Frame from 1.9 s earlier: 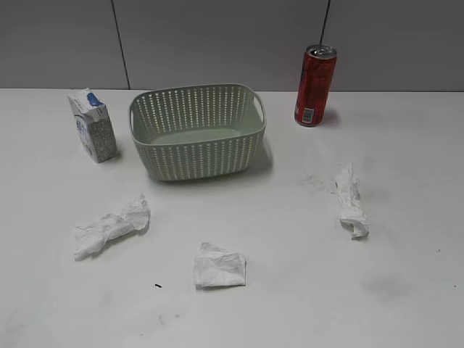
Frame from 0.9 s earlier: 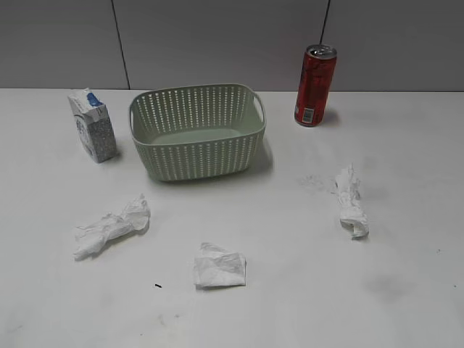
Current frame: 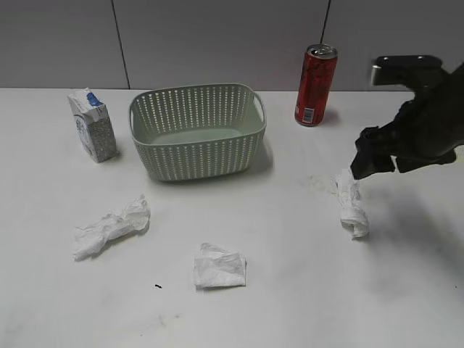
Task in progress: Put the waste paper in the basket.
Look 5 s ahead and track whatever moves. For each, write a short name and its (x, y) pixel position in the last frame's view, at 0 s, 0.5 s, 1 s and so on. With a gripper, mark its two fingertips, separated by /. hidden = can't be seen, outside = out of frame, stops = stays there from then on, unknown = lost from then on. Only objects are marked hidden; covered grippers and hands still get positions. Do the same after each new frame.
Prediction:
twisted white tissue: (351, 202) (351, 207) (350, 213) (318, 119) (238, 25) (214, 84) (180, 131) (177, 135) stops
robot's right gripper: (360, 173)/(399, 168) (332, 204)/(366, 200) (331, 205)/(334, 204) (311, 119)/(311, 119) outside (200, 64)/(210, 60) (183, 63)/(220, 44) (252, 75)/(289, 49) (429, 97)/outside outside outside

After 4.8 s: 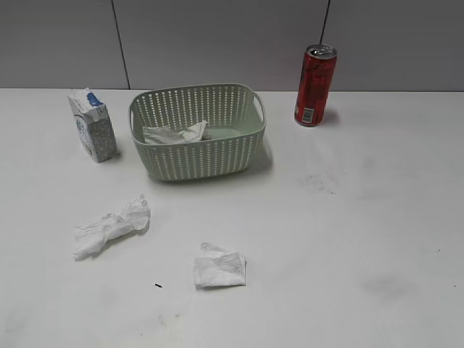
long crumpled white tissue: (112, 227) (112, 227) (112, 227) (112, 227) (112, 227) (101, 224) (103, 71) (160, 26) (184, 90) (199, 133) (199, 133)
robot's left gripper: outside outside outside/(32, 169) (68, 203)/(95, 230) (93, 218)/(119, 241) (101, 233)/(102, 234) (110, 91)/(110, 92) (179, 35)/(180, 35) (180, 103)/(213, 121) (151, 85)/(182, 103) outside/(29, 78)

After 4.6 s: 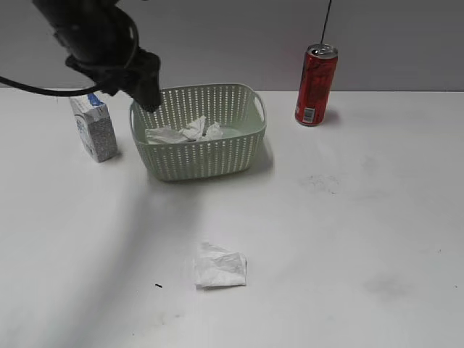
folded white tissue: (220, 267) (220, 267) (220, 267) (220, 267) (222, 269) (226, 271) (203, 201) (197, 160) (207, 149) (217, 138) (222, 133)
robot's left gripper: (127, 91)/(159, 107) outside outside outside stops
robot's right gripper: outside outside (350, 150)/(391, 145) (216, 246)/(253, 221) (194, 270)/(228, 243) (203, 281)/(229, 258) (205, 244)/(206, 244) (171, 65)/(171, 65) (191, 113)/(222, 94) (245, 95)/(279, 76) (360, 98)/(399, 92)

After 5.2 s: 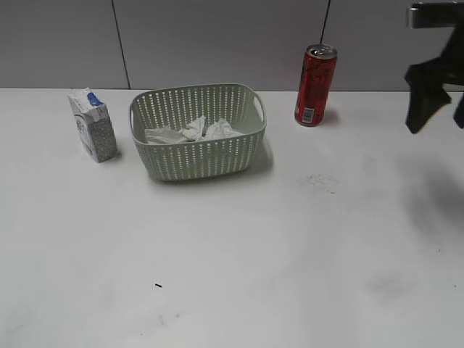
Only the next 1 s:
robot's right gripper: (425, 129)/outside outside outside

